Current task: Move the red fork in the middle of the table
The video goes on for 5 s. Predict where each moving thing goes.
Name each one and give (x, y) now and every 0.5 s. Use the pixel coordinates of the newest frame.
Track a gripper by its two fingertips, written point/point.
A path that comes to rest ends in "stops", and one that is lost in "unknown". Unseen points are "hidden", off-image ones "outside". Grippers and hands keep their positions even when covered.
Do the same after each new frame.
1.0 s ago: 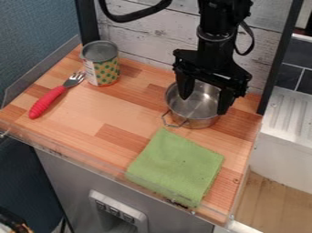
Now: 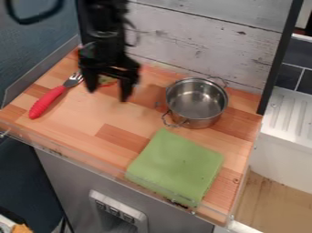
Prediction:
red-handled fork: (56, 95) (56, 95) (56, 95) (56, 95) (53, 95) (52, 89) (63, 59) (115, 67) (134, 79) (147, 85) (140, 99)
green and yellow tin can: (100, 64) (100, 64) (100, 64) (100, 64) (100, 64) (100, 64) (100, 64) (100, 64) (100, 64) (106, 66) (111, 71)
black robot gripper: (92, 91)/(124, 101) (54, 92)/(84, 100) (35, 93)/(62, 101) (37, 96)/(59, 103) (39, 98)/(55, 103) (40, 93)/(55, 98) (52, 67)/(69, 71) (104, 73)/(120, 77) (124, 84)/(138, 88) (136, 90)/(150, 94) (129, 103)/(143, 108)

